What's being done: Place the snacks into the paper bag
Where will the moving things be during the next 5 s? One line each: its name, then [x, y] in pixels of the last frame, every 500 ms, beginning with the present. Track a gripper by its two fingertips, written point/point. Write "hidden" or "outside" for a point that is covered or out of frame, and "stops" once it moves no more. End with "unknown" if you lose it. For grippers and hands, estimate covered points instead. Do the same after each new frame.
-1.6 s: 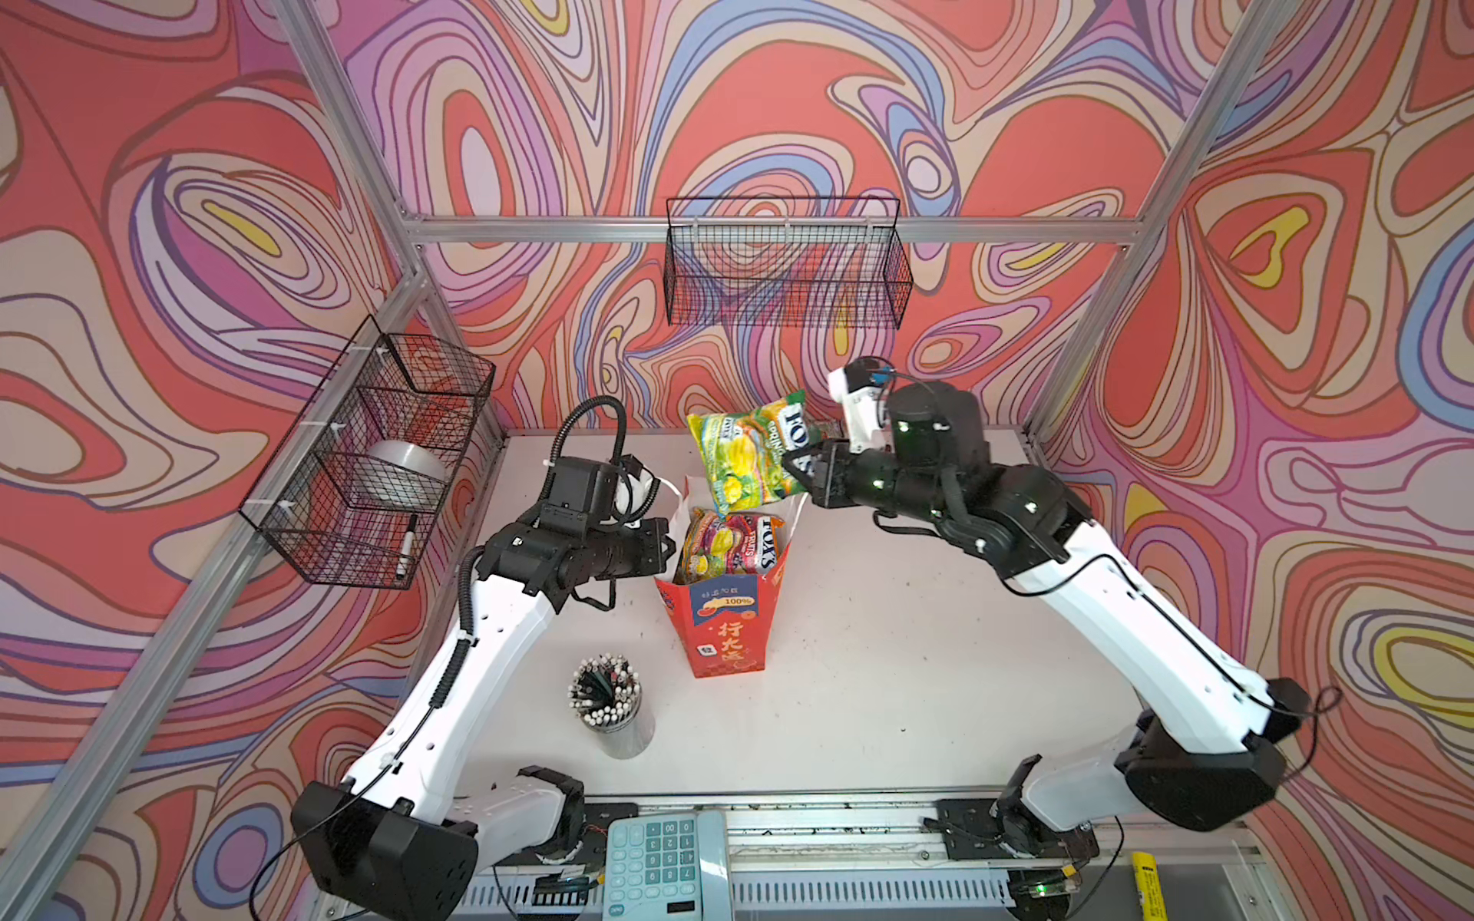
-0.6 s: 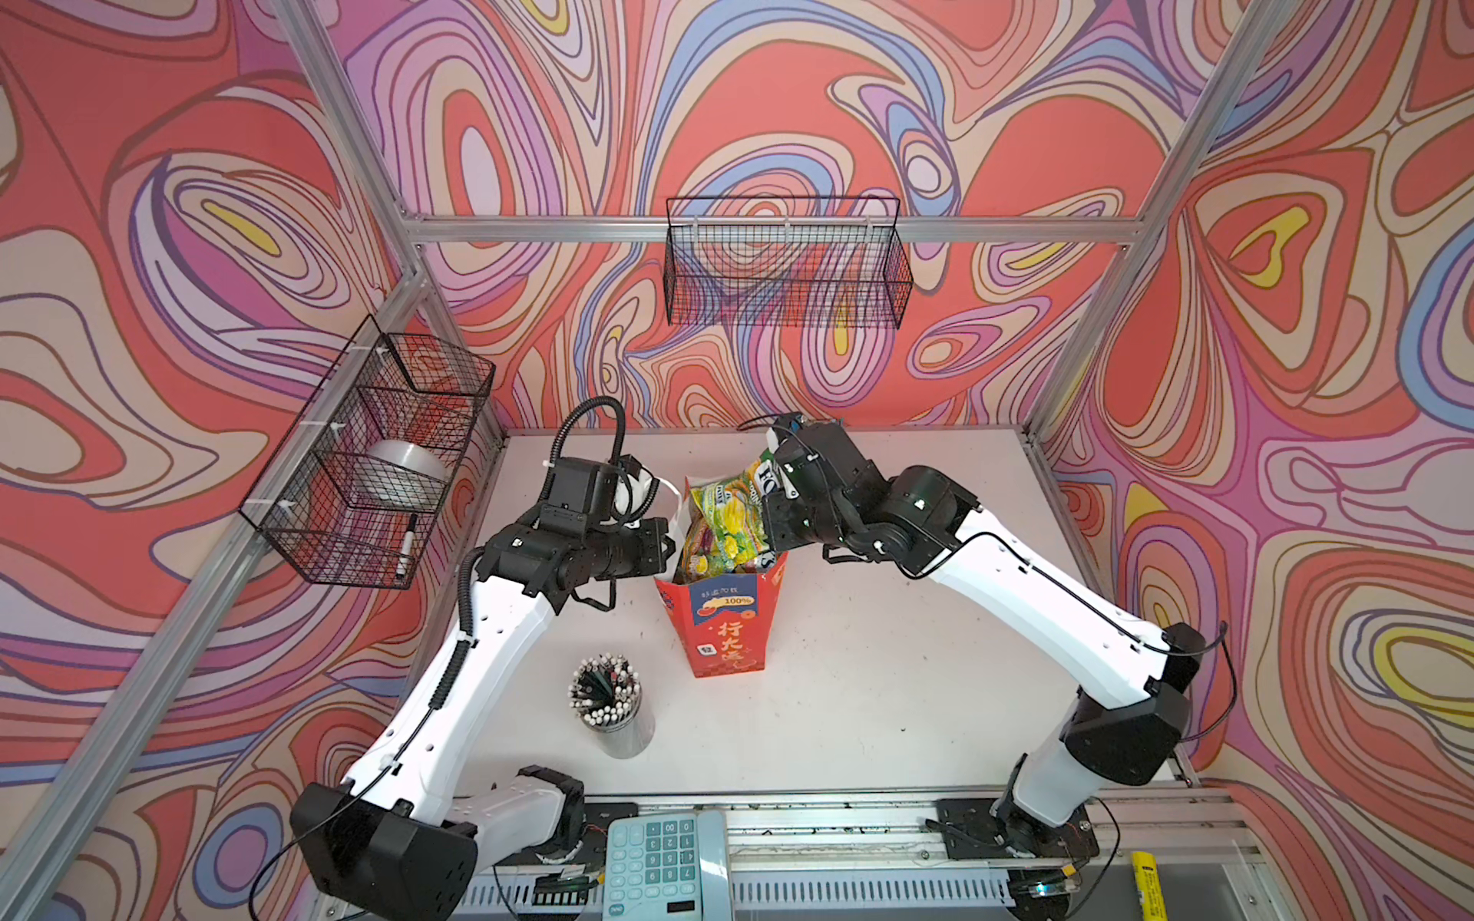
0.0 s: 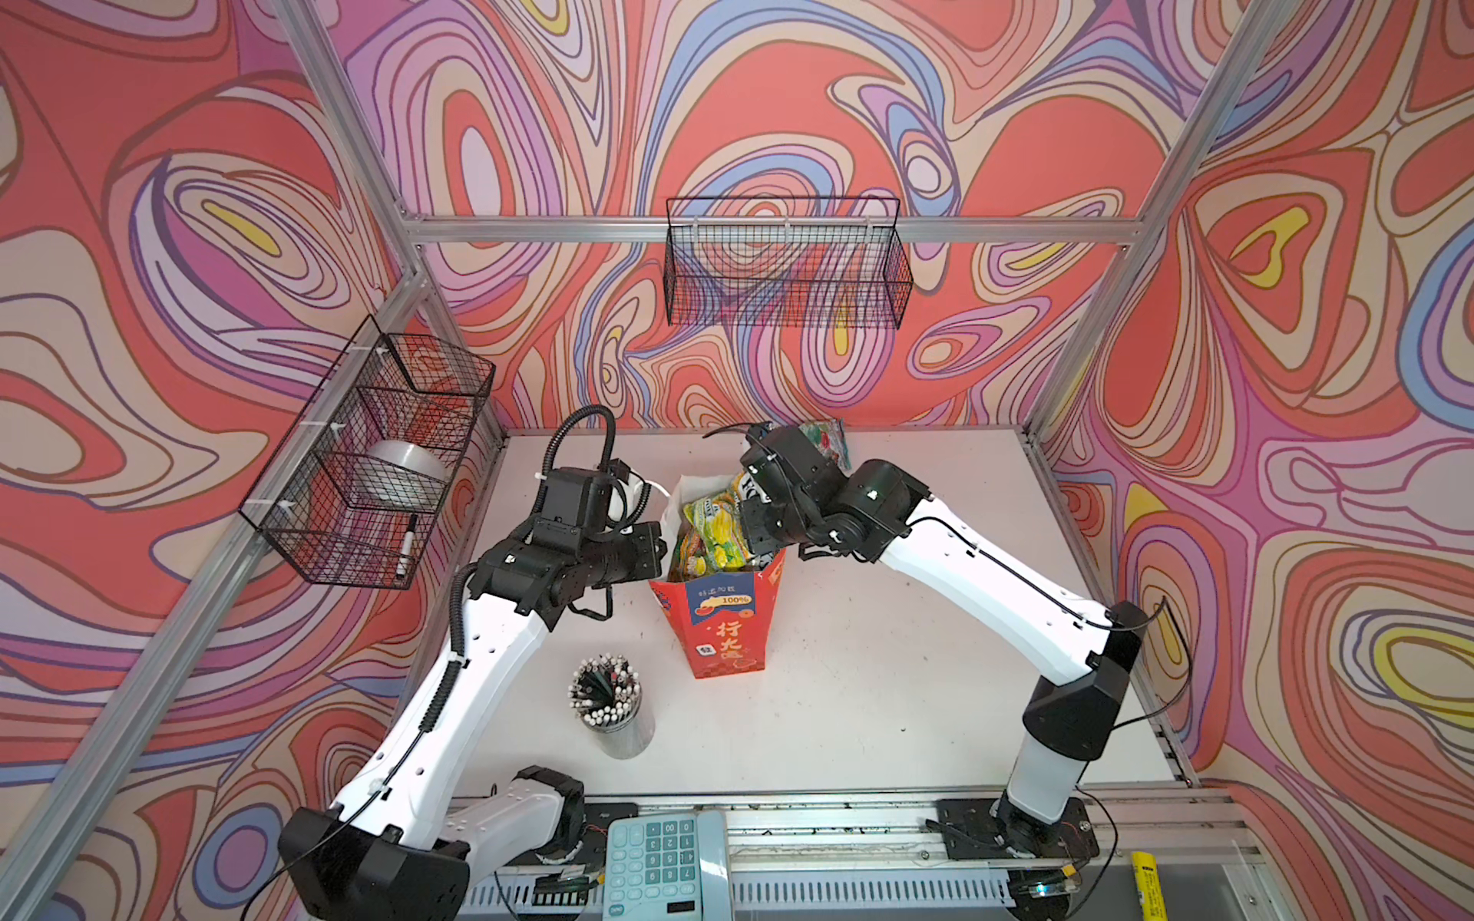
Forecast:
robot's right gripper: [753, 519]/[758, 517] [734, 533]/[740, 531] [734, 518]/[769, 510] [729, 504]/[750, 499] [720, 533]/[748, 527] [702, 533]/[747, 525] [769, 450]/[833, 443] [899, 437]/[960, 453] [877, 461]/[921, 483] [838, 461]/[875, 478] [832, 441]/[858, 457]

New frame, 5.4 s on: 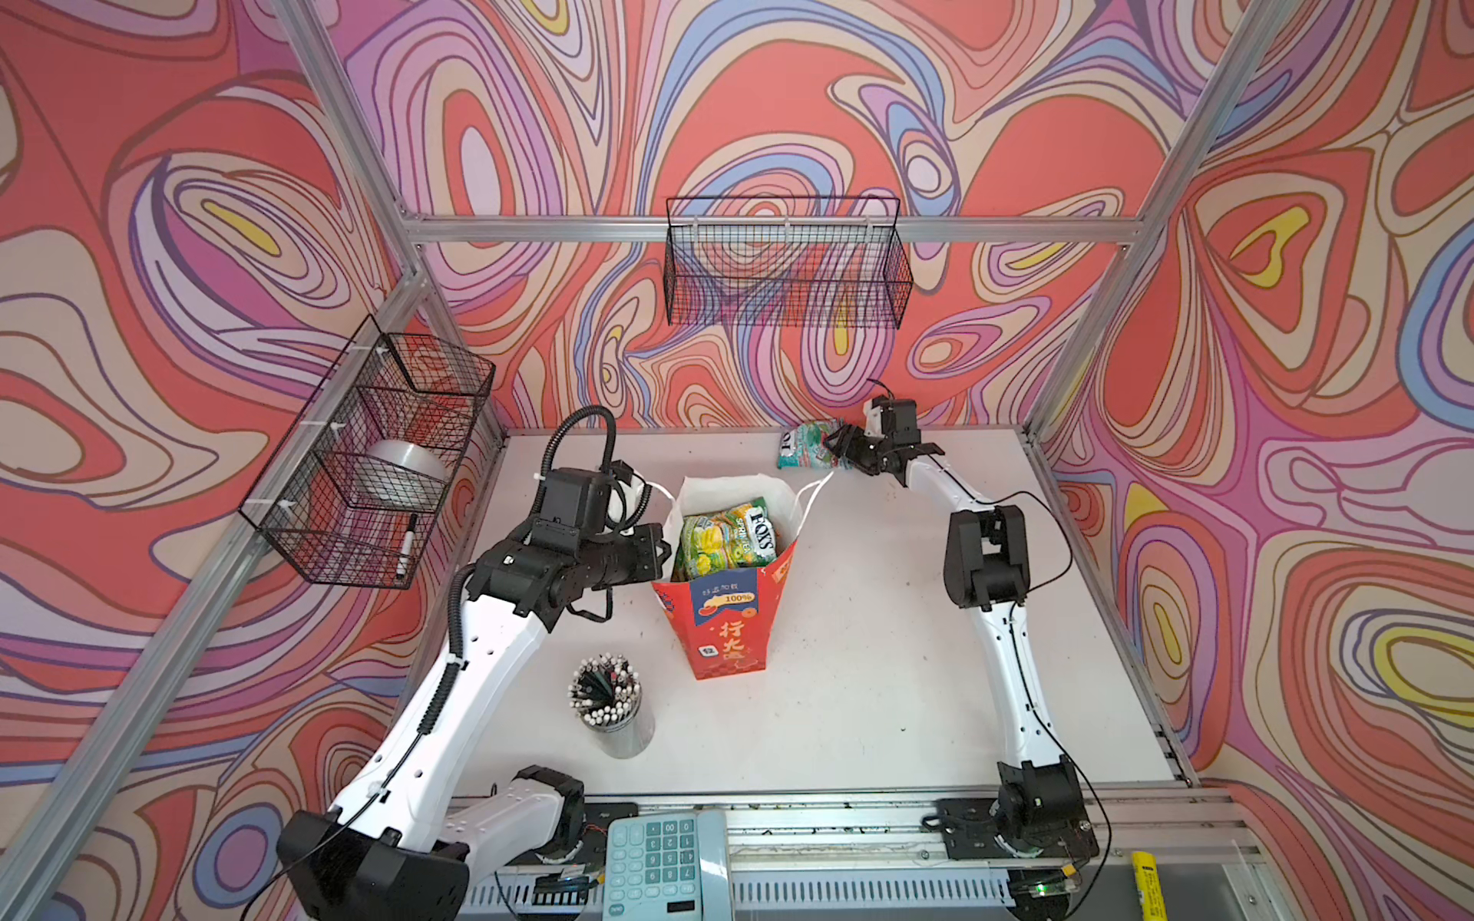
teal snack packet: [811, 447] [799, 440] [813, 474] [864, 476] [897, 438] [889, 420] [781, 458] [727, 509] [722, 487] [730, 525] [718, 528]
robot's right gripper: [824, 442]/[843, 454] [821, 455]/[822, 455] [835, 482]/[835, 482] [879, 474]/[879, 474] [933, 428]/[933, 429] [927, 406]/[927, 406] [788, 450]/[788, 450] [744, 490]/[744, 490] [740, 451]/[740, 451] [736, 491]/[736, 491] [720, 502]/[720, 502]

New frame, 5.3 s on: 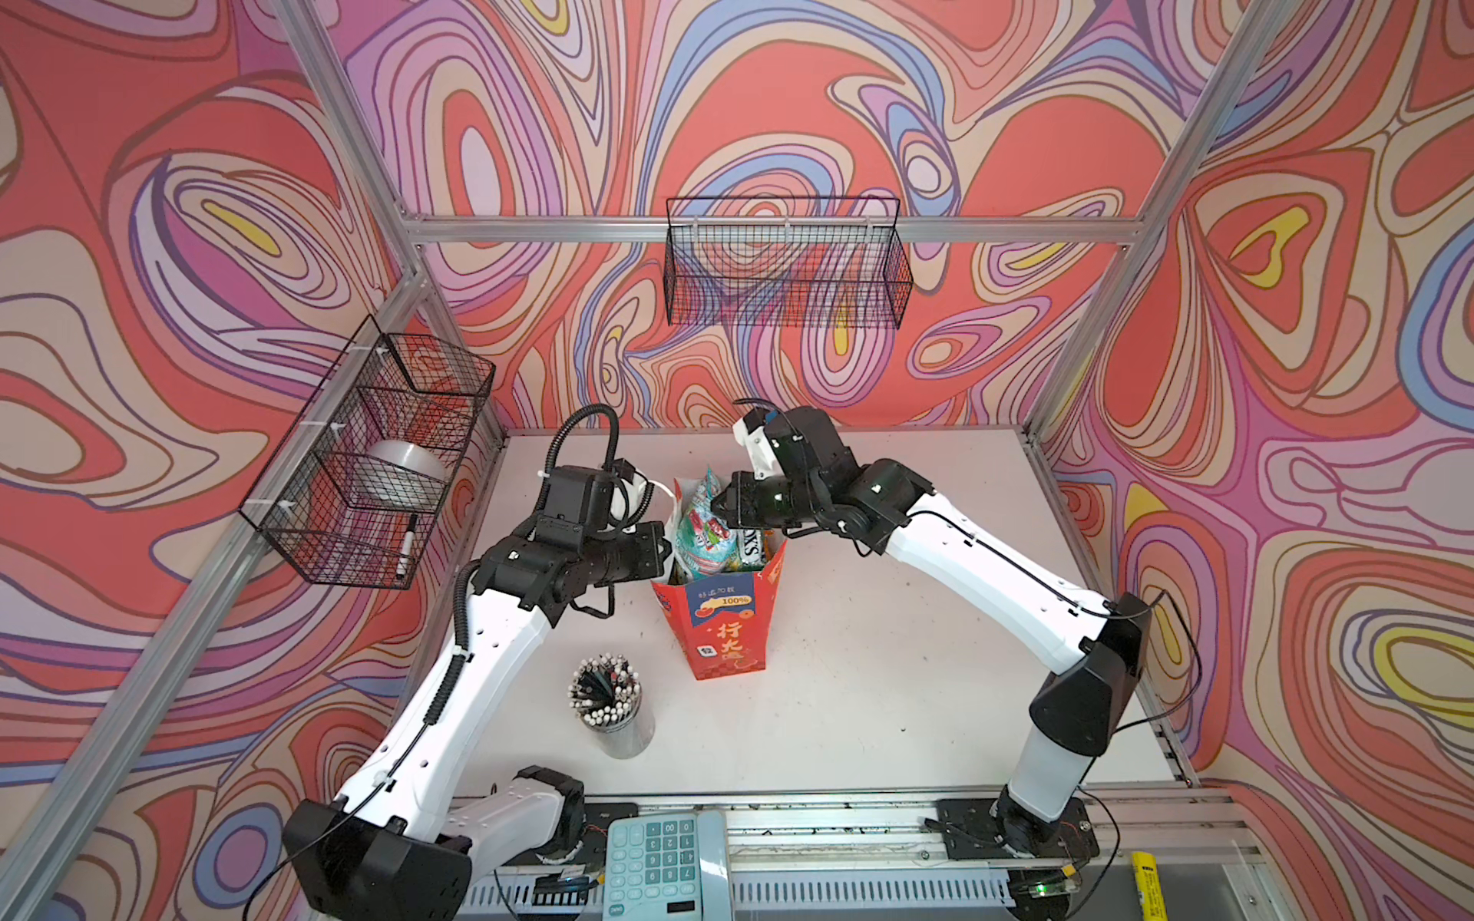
teal snack packet: [709, 530] [717, 532] [717, 539] [718, 542] [725, 543] [728, 537] [728, 536] [728, 533] [760, 510] [796, 496] [795, 513]
red paper bag: [726, 578] [726, 578] [726, 578] [726, 578] [726, 578] [726, 578] [726, 578] [727, 574] [760, 550] [797, 536] [797, 548]
robot's left gripper: [668, 548]/[669, 548] [668, 548]/[669, 548] [668, 548]/[669, 548] [667, 548]/[668, 548] [666, 548]/[670, 548] [629, 539]/[669, 537] [637, 509]/[665, 507] [665, 503]/[667, 503] [699, 454]/[700, 454] [733, 462]/[734, 462] [717, 471]/[745, 463]
robot's right gripper: [713, 506]/[713, 506] [736, 519]/[763, 519] [716, 490]/[736, 488] [710, 532]/[735, 529] [693, 513]/[743, 510] [817, 456]/[877, 458] [787, 509]/[839, 513] [773, 492]/[787, 495] [809, 440]/[809, 440] [839, 441]/[839, 441] [836, 438]/[862, 454]

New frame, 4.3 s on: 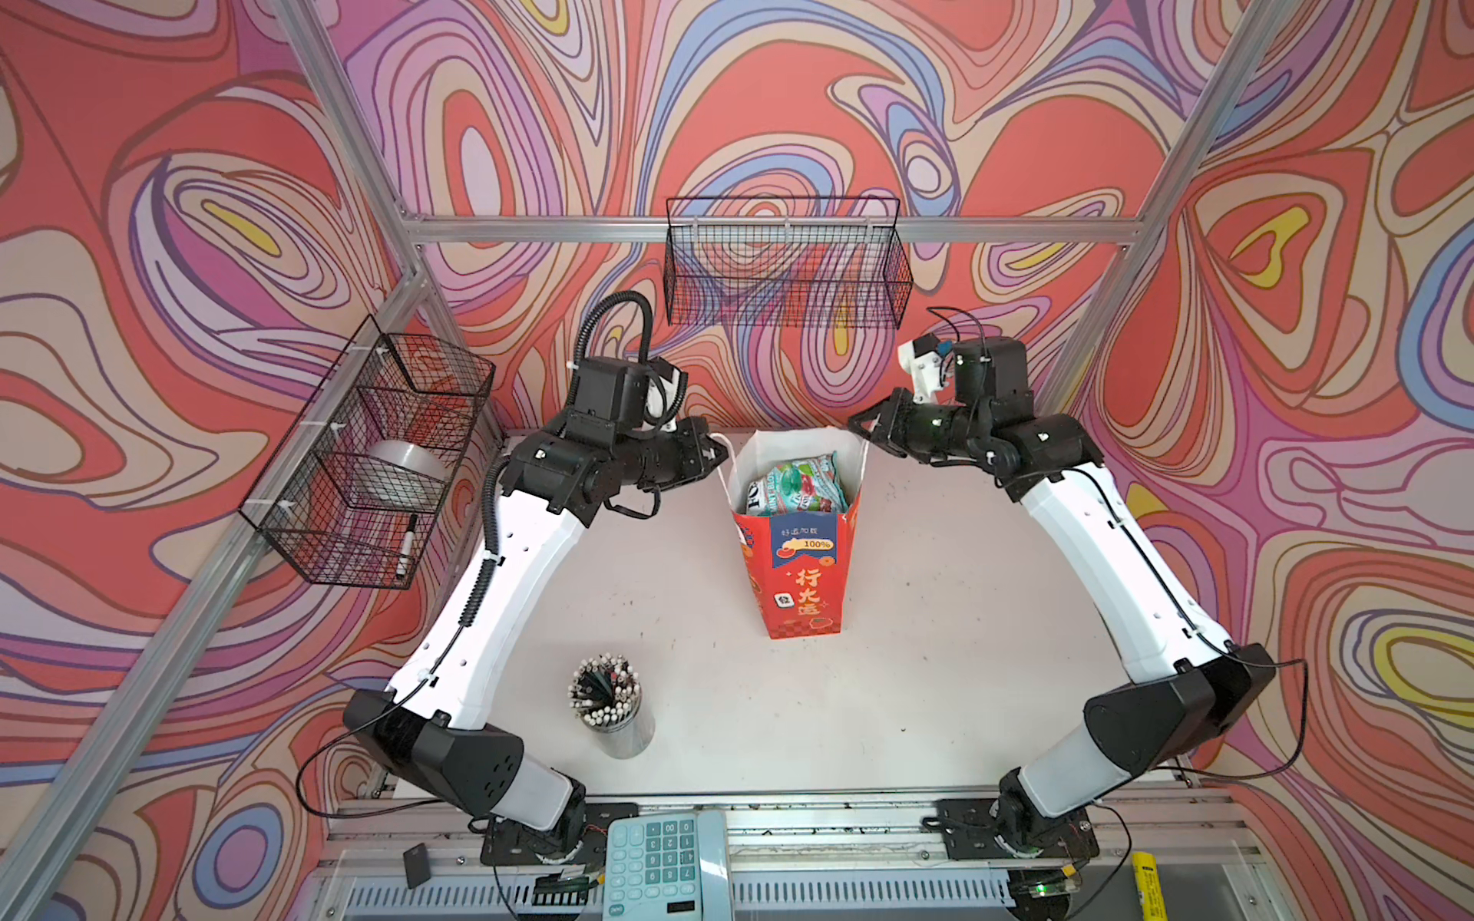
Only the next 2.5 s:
teal snack packet: [797, 488] [796, 505] [795, 518] stops
robot's left gripper: [723, 453]/[724, 452] [736, 475]/[737, 474] [679, 489]/[732, 481] [565, 565]/[629, 548] [532, 560]/[592, 547] [538, 535]/[596, 524]
robot's right gripper: [847, 421]/[847, 421] [834, 447]/[840, 450] [861, 440]/[896, 463] [954, 497]/[1008, 519] [941, 537]/[1000, 549] [941, 540]/[995, 551]

